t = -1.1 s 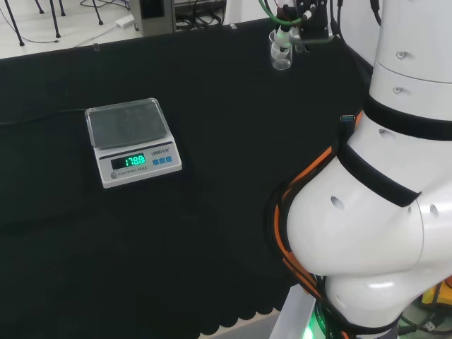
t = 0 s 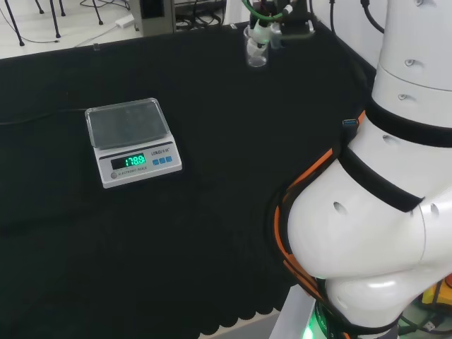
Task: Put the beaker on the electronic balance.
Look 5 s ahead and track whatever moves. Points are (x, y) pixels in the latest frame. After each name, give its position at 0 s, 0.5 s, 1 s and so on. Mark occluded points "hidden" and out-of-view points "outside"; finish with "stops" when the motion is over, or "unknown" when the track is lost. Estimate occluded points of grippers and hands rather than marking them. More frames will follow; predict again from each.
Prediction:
clear glass beaker: (256, 47) (229, 53) (198, 59) (167, 67) (149, 77) (141, 88) (133, 99) (129, 109) (131, 114) stops
robot's hand: (258, 44) (231, 50) (201, 56) (164, 66) (143, 73) (120, 92) (126, 101) (129, 105) (130, 110) (131, 113) (129, 113)

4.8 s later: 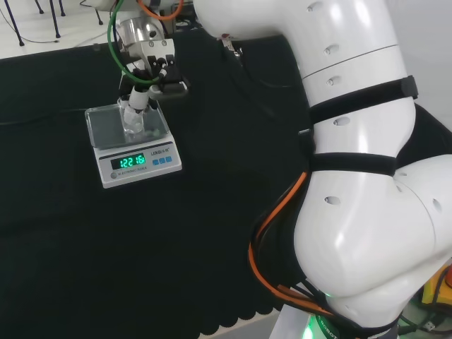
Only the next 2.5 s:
robot's hand: (132, 113) (122, 109) (106, 103) (104, 93) (103, 71) (133, 62)

